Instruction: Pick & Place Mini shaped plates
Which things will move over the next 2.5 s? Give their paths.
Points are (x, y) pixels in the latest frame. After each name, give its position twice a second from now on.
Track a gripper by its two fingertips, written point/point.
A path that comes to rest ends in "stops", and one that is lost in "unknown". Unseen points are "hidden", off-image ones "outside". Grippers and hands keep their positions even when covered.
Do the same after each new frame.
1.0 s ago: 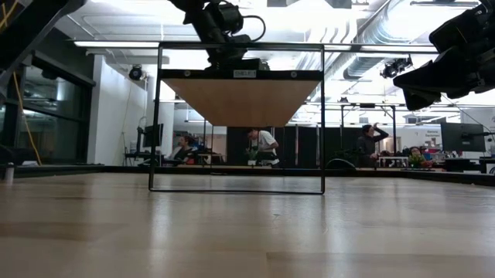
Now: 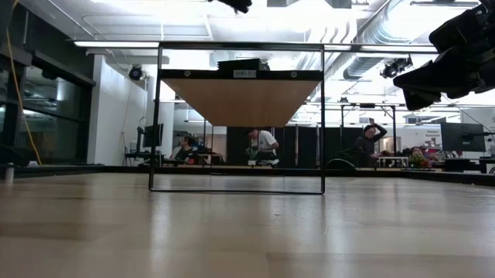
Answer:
robot's left gripper: (241, 17)/(245, 11) (233, 11)/(235, 3) (150, 42)/(141, 32) (128, 48)/(115, 40) (122, 62)/(107, 59) (124, 66)/(112, 68)

